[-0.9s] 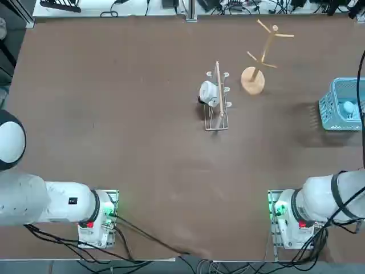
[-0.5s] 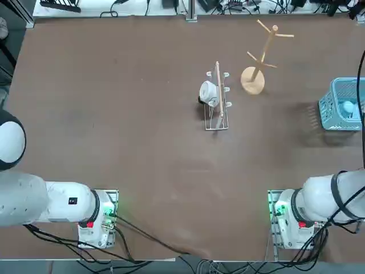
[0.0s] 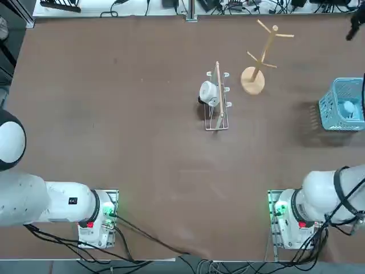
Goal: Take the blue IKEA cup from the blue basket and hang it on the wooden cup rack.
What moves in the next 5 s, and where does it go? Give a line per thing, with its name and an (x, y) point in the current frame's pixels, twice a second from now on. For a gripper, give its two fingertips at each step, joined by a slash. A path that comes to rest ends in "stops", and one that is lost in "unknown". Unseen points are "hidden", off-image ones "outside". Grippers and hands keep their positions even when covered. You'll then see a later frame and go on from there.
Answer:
light blue cup: (349, 110) (349, 110) (349, 110) (349, 110) (349, 110) (349, 110) (349, 110) (350, 110) (352, 107) (356, 87) (351, 55)
right gripper: (348, 39)/(364, 41) (351, 73)/(364, 76) (347, 92)/(361, 95) (344, 107)/(359, 111) (345, 109)/(358, 113) (345, 111)/(357, 114) (349, 112)/(354, 114) (350, 112)/(354, 113) (352, 106)/(355, 108) (358, 83)/(361, 85) (355, 50)/(358, 52)

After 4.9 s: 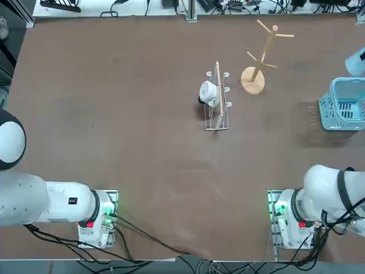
light blue cup: (356, 63) (336, 31) (314, 24) (298, 19) (303, 20) (304, 24) (302, 27) (297, 28) (290, 35) (285, 44) (285, 42)
right gripper: (360, 58)/(363, 60) (340, 27)/(343, 29) (318, 19)/(321, 21) (302, 14)/(305, 16) (307, 15)/(309, 17) (308, 20)/(310, 21) (306, 24)/(308, 26) (301, 26)/(303, 27) (298, 26)/(304, 25) (296, 26)/(307, 21) (306, 17)/(322, 11)

